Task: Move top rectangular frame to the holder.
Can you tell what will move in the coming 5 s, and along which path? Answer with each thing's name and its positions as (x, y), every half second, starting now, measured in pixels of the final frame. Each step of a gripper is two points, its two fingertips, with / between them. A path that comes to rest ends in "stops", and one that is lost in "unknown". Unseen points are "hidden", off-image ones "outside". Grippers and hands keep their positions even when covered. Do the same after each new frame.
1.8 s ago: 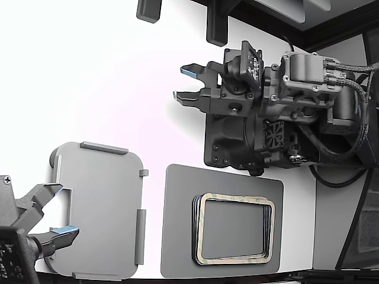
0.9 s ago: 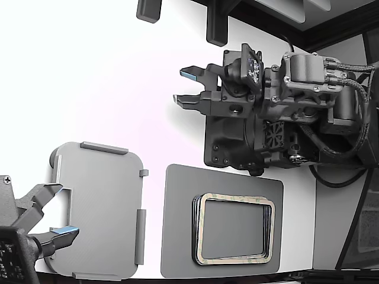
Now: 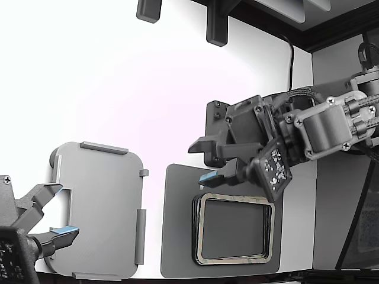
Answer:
tan rectangular frame: (236, 229) (236, 229) (236, 229) (236, 229) (236, 229) (236, 229) (236, 229) (236, 229) (238, 230) (236, 237) (223, 250)
right gripper: (188, 151)/(198, 181) (193, 199)/(207, 217) (196, 238)/(213, 245) (197, 240)/(212, 243) (195, 239)/(209, 242) (193, 240)/(206, 242) (195, 239)/(204, 240) (196, 238)/(201, 240) (197, 237)/(202, 238) (196, 232)/(201, 234) (188, 226)/(192, 230)

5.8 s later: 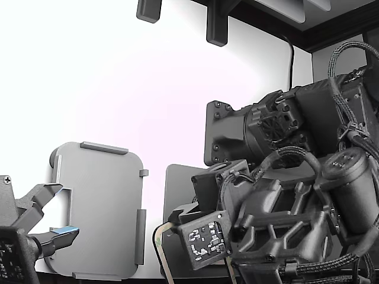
tan rectangular frame: (203, 272) (153, 245) (119, 228) (106, 219) (103, 215) (102, 215) (101, 214) stops
right gripper: (175, 217)/(178, 222) (136, 181)/(137, 187) (105, 162)/(105, 167) (93, 153)/(93, 159) (92, 150)/(92, 155) (91, 150)/(91, 155) (91, 149)/(91, 154) (90, 149)/(90, 155) (90, 148)/(89, 156) (89, 147)/(89, 156) (113, 106)/(107, 125)

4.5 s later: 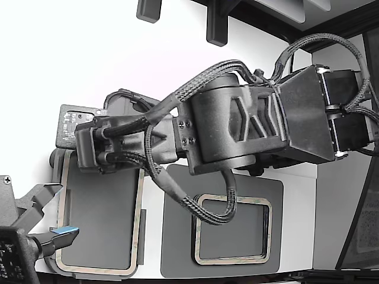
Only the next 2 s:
right gripper: (89, 147)/(89, 156) (113, 106)/(107, 125) (137, 65)/(124, 94) (157, 69)/(147, 97) (176, 73)/(169, 99)

